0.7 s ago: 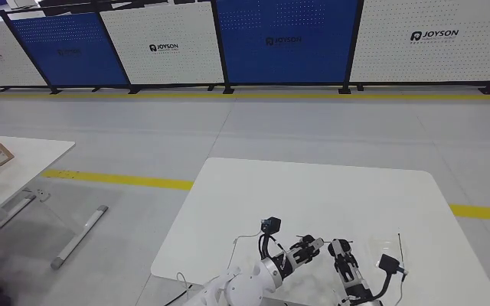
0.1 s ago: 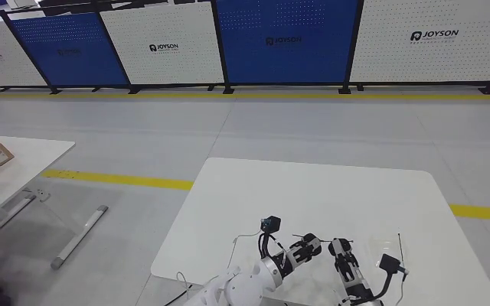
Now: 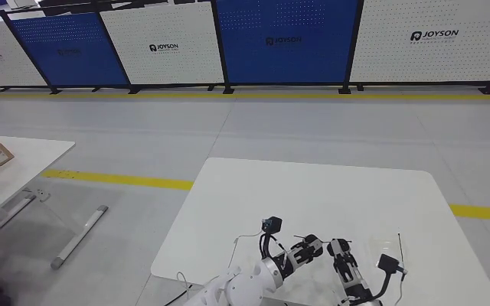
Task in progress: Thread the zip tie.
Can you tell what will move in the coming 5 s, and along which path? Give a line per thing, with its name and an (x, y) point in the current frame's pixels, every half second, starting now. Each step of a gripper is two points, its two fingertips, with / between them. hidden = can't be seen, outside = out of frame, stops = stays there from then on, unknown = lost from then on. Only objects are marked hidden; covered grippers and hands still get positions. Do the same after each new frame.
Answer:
black zip tie: (323, 241) (324, 241) (323, 240) (317, 234) (311, 227) (309, 223) (311, 225) (314, 228) (316, 229) (318, 229) (321, 230)
robot's left gripper: (322, 239)/(323, 239) (321, 239)/(321, 239) (317, 238)/(323, 237) (322, 239)/(322, 239) (318, 235)/(318, 235) (303, 221)/(303, 220) (306, 221)/(306, 220) (307, 221)/(307, 221) (311, 226)/(311, 226) (312, 227)/(312, 226) (316, 228)/(316, 228)
robot's right gripper: (332, 238)/(332, 238) (333, 239)/(334, 239) (334, 239)/(335, 239) (333, 239)/(333, 240) (329, 239)/(334, 241) (333, 243)/(346, 248) (320, 249)/(346, 245) (320, 250)/(346, 245) (317, 249)/(346, 244) (317, 246)/(347, 243) (310, 245)/(344, 242)

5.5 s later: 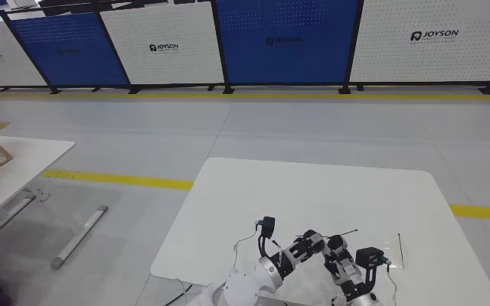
black zip tie: (327, 236) (330, 238) (329, 238) (323, 237) (323, 236) (323, 236) (322, 236) (319, 235) (316, 235) (312, 234) (295, 224)
robot's left gripper: (322, 233)/(322, 233) (325, 236)/(325, 235) (323, 236)/(324, 236) (322, 235)/(322, 235) (324, 234)/(324, 234) (323, 233)/(324, 233) (324, 233)/(324, 232) (324, 229)/(324, 229) (326, 229)/(326, 229) (327, 230)/(327, 230) (307, 218)/(307, 218)
robot's right gripper: (317, 239)/(332, 237) (318, 238)/(330, 236) (320, 238)/(330, 236) (324, 237)/(324, 237) (318, 238)/(319, 238) (316, 239)/(316, 239) (315, 240)/(315, 240) (314, 242)/(314, 242) (312, 242)/(312, 242) (312, 242)/(312, 242) (324, 239)/(346, 237)

